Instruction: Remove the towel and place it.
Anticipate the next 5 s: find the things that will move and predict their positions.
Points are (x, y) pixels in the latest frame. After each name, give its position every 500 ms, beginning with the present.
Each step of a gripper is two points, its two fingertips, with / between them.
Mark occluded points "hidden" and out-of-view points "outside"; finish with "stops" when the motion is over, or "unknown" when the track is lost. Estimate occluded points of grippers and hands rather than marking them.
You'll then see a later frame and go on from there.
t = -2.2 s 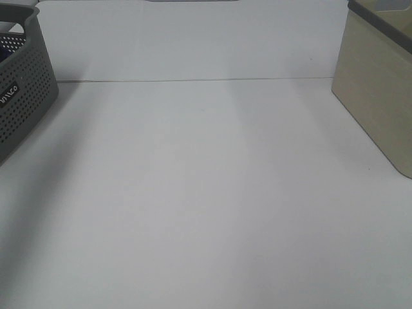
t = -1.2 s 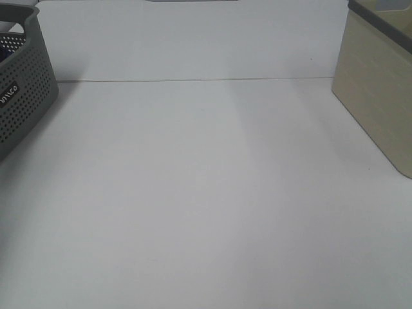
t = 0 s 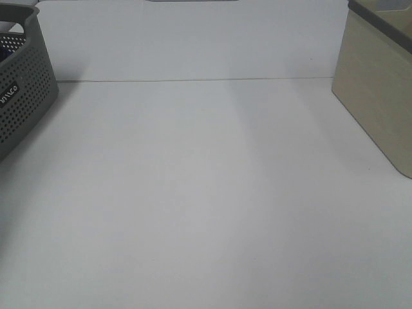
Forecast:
blue towel: (3, 55) (3, 55) (4, 53) (3, 53) (4, 50) (12, 36) (39, 55) (39, 59) (62, 50) (72, 54) (79, 56)
right gripper: outside outside outside outside outside outside outside outside (353, 154)/(394, 113) (287, 89)/(310, 64) (254, 46)/(265, 33)

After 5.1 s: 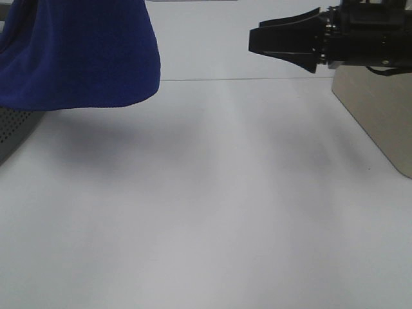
blue towel: (80, 57) (81, 57) (78, 58) (78, 60) (86, 54) (95, 44) (104, 34) (153, 55) (198, 60) (190, 57) (170, 52)
right gripper: (250, 41)/(260, 29) (149, 36)/(162, 19) (113, 67)/(132, 35) (116, 89)/(130, 64) (147, 74)/(155, 62) (178, 47)/(183, 38) (209, 20)/(211, 15) outside outside outside outside

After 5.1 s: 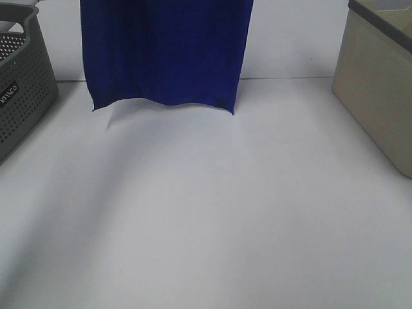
blue towel: (165, 50) (183, 48) (202, 49) (199, 50) (186, 52) (173, 67) (193, 73) (178, 46) (190, 43) (199, 61) (201, 67)

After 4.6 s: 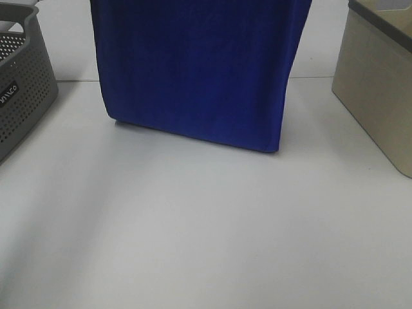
blue towel: (198, 68) (202, 66) (203, 87) (201, 146) (202, 200) (205, 219) stops
left gripper: outside outside outside (14, 180)/(14, 184) (14, 243)/(14, 246) (13, 305)/(14, 308) outside outside outside outside outside
right gripper: outside outside outside (378, 119)/(377, 114) (370, 226)/(369, 221) (360, 296)/(359, 291) outside outside outside outside outside

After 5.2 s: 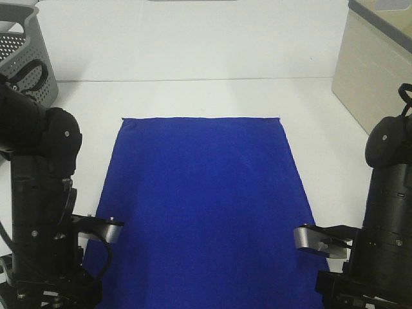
left gripper: outside outside (45, 168)/(87, 180) (37, 110)/(78, 116) (59, 116)/(97, 121) (78, 124)/(113, 126) (89, 133)/(123, 133) (96, 136)/(130, 135) (99, 136)/(132, 135) (106, 136)/(138, 133) (120, 134)/(149, 131)
right gripper: outside outside (294, 162)/(333, 160) (289, 81)/(335, 83) (274, 108)/(317, 109) (264, 119)/(305, 122) (262, 126)/(301, 129) (260, 126)/(300, 129) (258, 125)/(298, 129) (256, 124)/(292, 129) (254, 123)/(285, 129)

